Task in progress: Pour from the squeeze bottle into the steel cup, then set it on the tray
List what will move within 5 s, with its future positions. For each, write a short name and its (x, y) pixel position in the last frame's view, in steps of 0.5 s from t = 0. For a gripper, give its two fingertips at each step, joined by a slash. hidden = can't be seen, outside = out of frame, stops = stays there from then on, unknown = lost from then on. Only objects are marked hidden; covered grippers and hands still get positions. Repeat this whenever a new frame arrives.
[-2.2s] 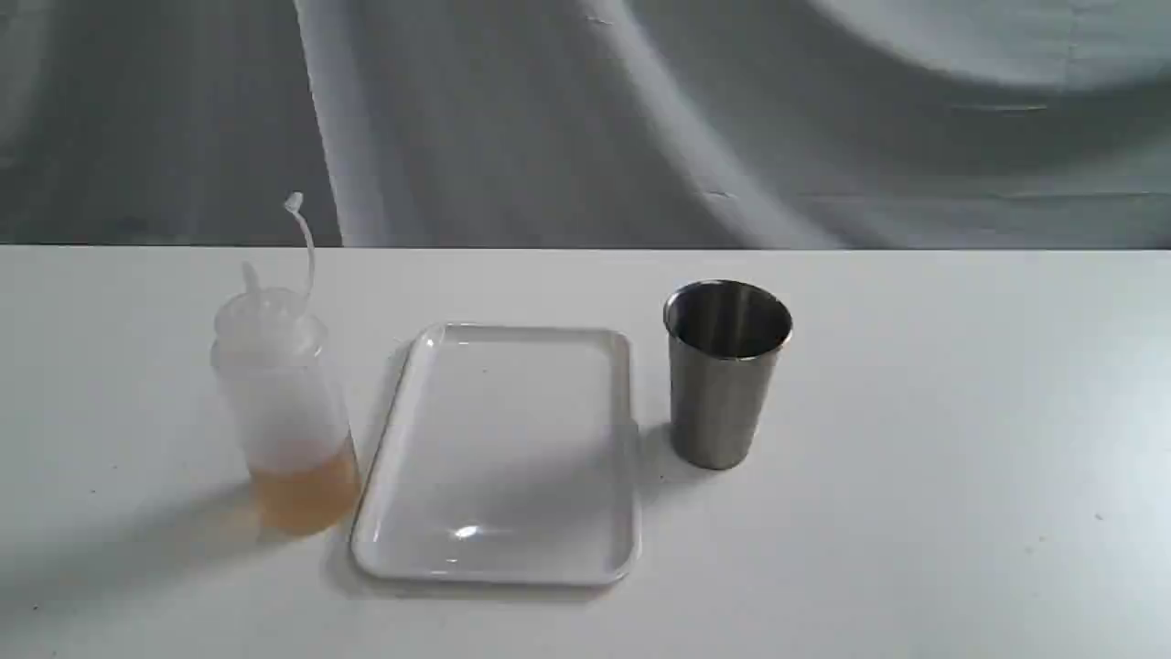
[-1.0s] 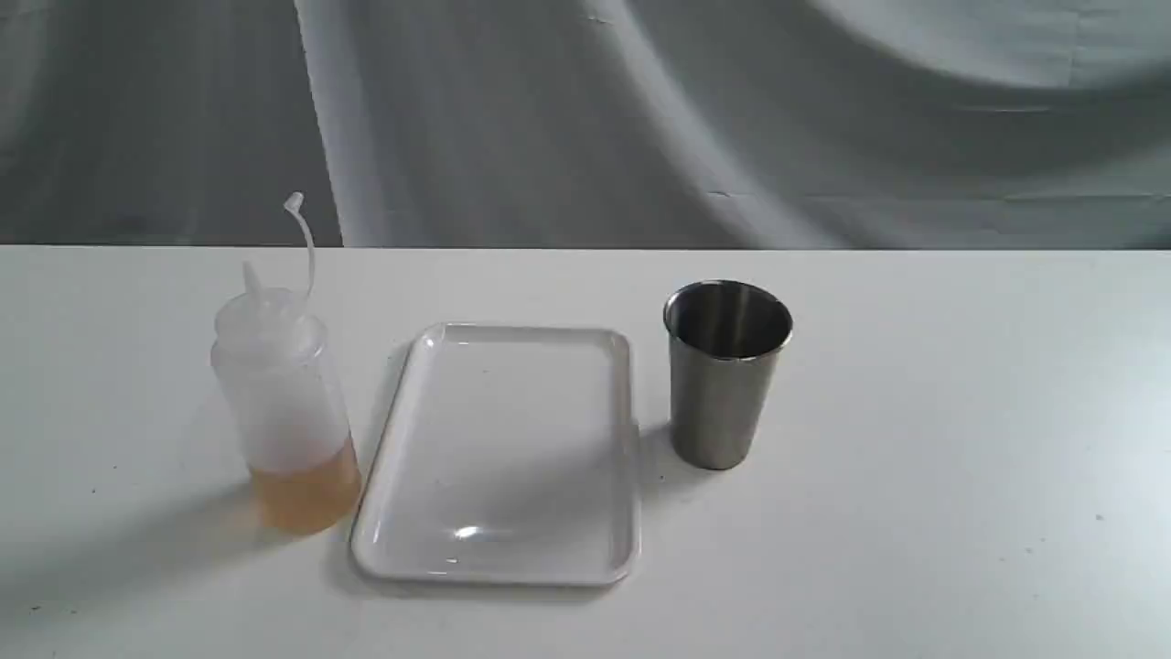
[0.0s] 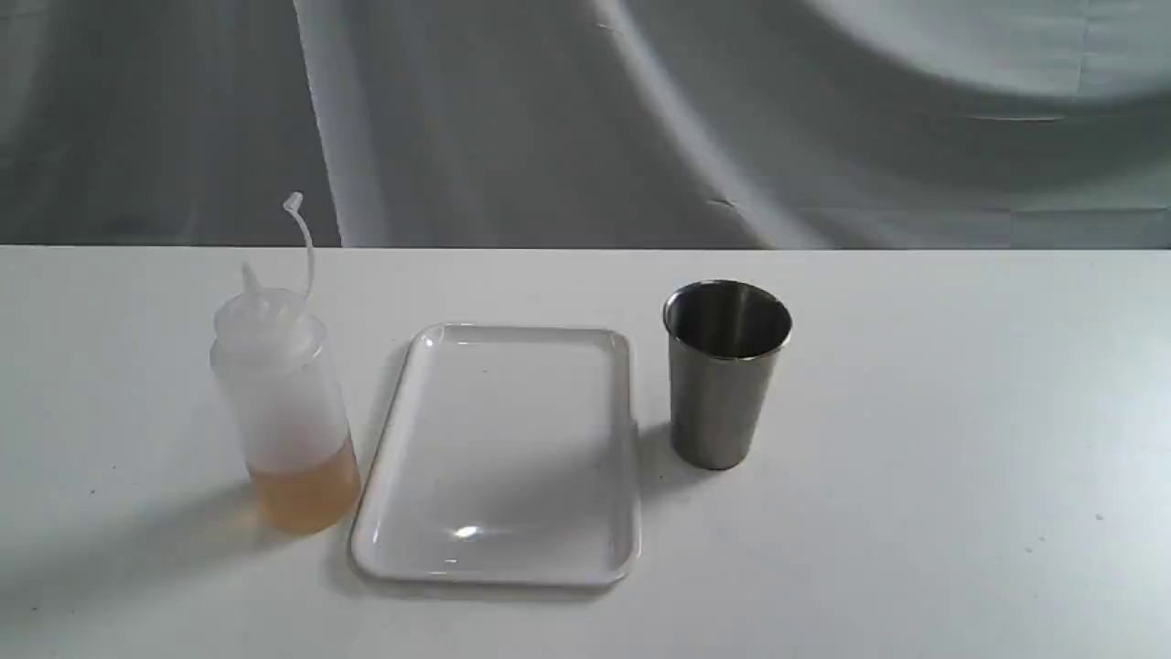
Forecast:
robot's right gripper: outside outside (353, 319)/(353, 319) (322, 473)/(322, 473) (349, 478)/(349, 478) (352, 475)/(352, 475) (334, 492)/(388, 450) (271, 548)/(406, 435) (273, 537)/(405, 425) (247, 515)/(372, 409) (224, 464)/(351, 370)

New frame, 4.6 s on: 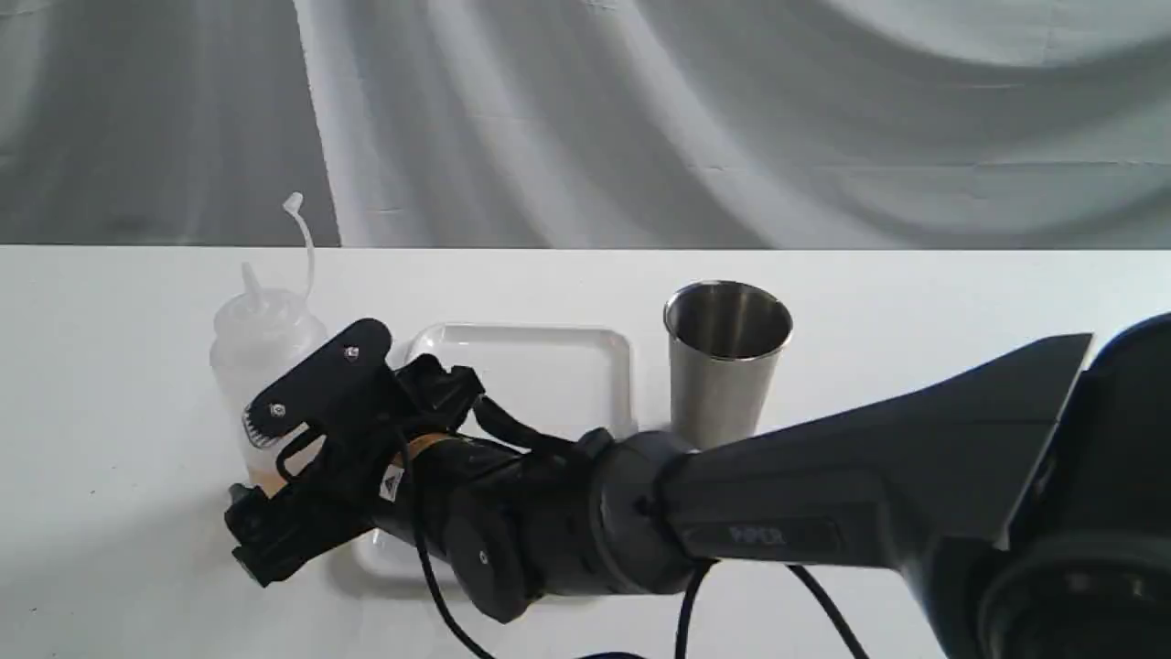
translucent squeeze bottle with amber liquid: (285, 406) (285, 406) (285, 406) (291, 406) (266, 294) (444, 218) (757, 167) (918, 175) (978, 221) (985, 233) (979, 236)
robot's right gripper: (247, 498)/(372, 396) (224, 464)/(353, 374) (226, 462)/(360, 384) (251, 447)/(340, 397) (214, 368)/(313, 319) (334, 230)/(436, 181) (715, 146)/(820, 100) (906, 201)/(1016, 144) (950, 252)/(1055, 183) (988, 322)/(1098, 266) (989, 292)/(1087, 219)

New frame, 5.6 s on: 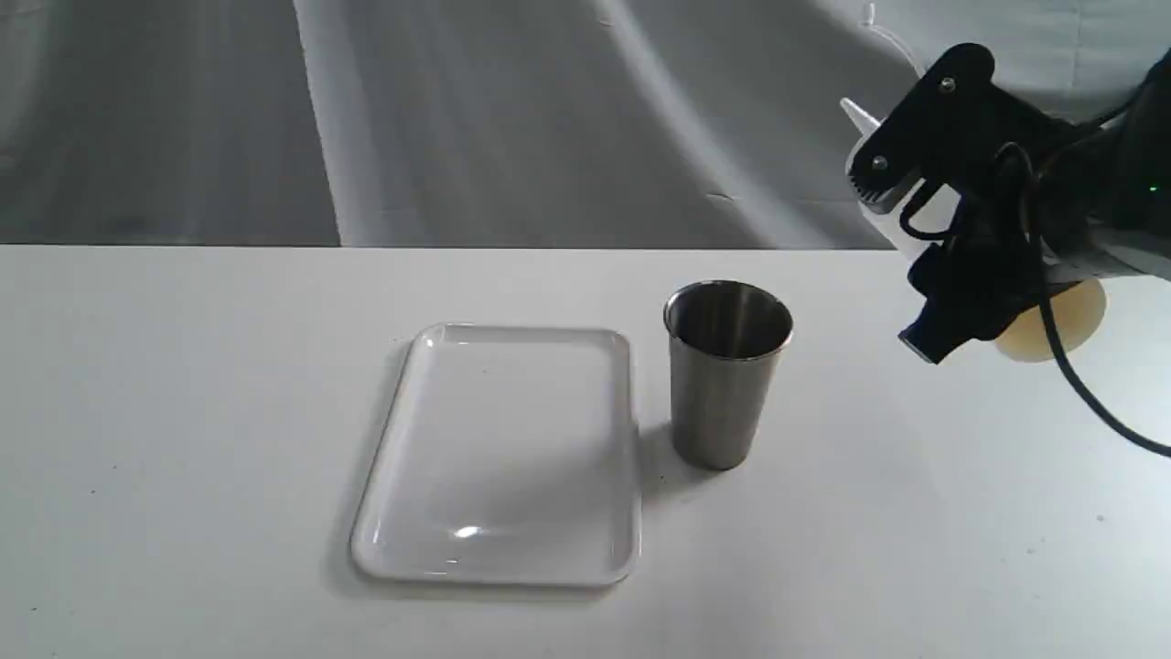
translucent squeeze bottle with amber liquid: (972, 240) (954, 274) (914, 286) (885, 254) (910, 237) (905, 234) (912, 233) (904, 224) (917, 208) (924, 198) (928, 189)
robot's right gripper: (944, 279)/(1021, 196) (935, 328)/(1001, 247) (915, 343)/(970, 258) (890, 294)/(935, 206) (923, 282)/(957, 188) (938, 285)/(940, 186) (954, 280)/(943, 182) (942, 299)/(920, 206) (972, 247)/(933, 158) (966, 228)/(910, 147) (970, 217)/(907, 140)

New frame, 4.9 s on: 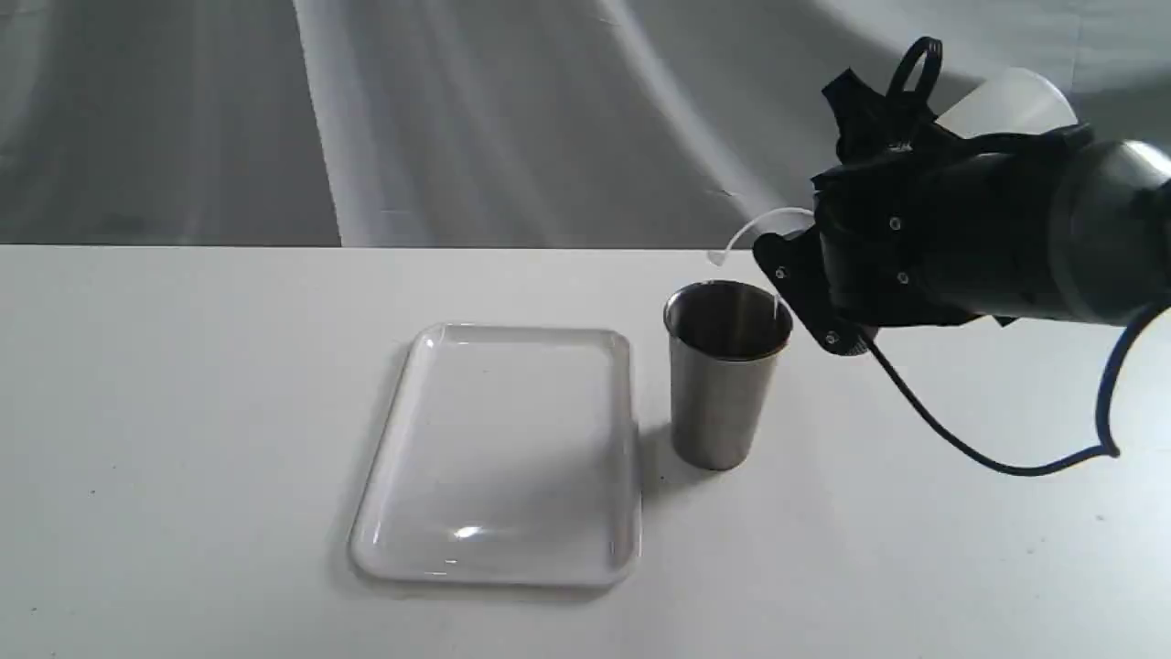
translucent squeeze bottle with amber liquid: (928, 190) (913, 193) (895, 206) (904, 183) (880, 135) (751, 124) (673, 129) (631, 150) (510, 90) (465, 227) (473, 272)
robot's right gripper: (970, 220)/(908, 142) (961, 219)/(911, 136) (893, 264)/(917, 171) (865, 243)/(956, 193) (836, 157)/(944, 140) (710, 143)/(815, 146) (616, 150)/(719, 149) (578, 170)/(683, 172) (452, 96)/(560, 79) (426, 256)/(510, 225) (426, 344)/(500, 303)

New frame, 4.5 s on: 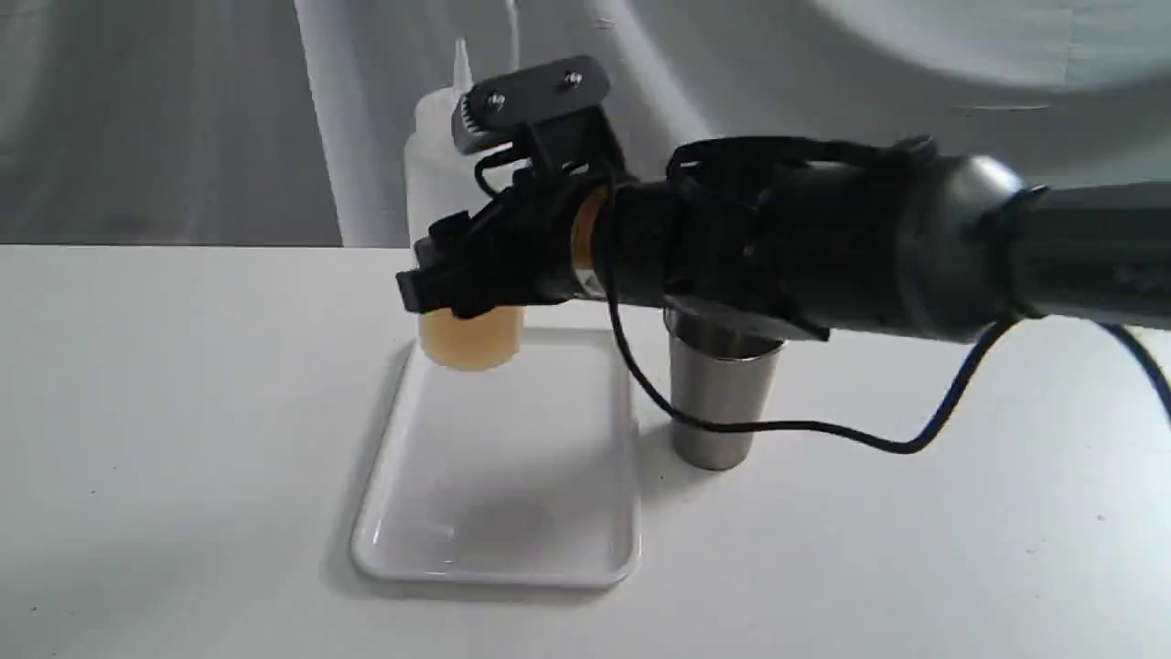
translucent squeeze bottle with amber liquid: (465, 227) (473, 272) (482, 317) (488, 355) (483, 364) (479, 373) (476, 381) (487, 390) stops
robot's right gripper: (426, 256)/(510, 225) (426, 344)/(500, 303) (448, 363)/(522, 324) (452, 383)/(526, 343) (450, 383)/(524, 344) (447, 407)/(521, 366) (445, 408)/(519, 367) (419, 426)/(538, 359) (420, 330)/(556, 264) (428, 268)/(596, 193) (758, 229)/(910, 168)

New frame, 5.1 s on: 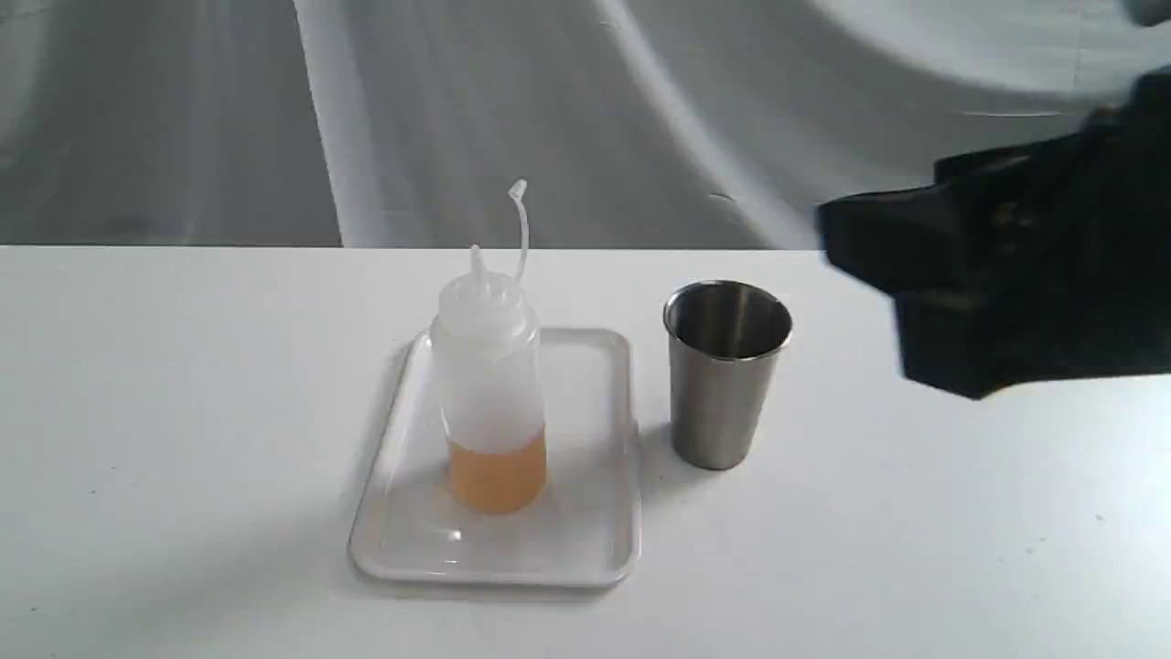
robot's right gripper: (864, 217)/(962, 181) (1022, 184)/(1022, 184) (1057, 147)/(1057, 147) outside outside outside outside outside stops

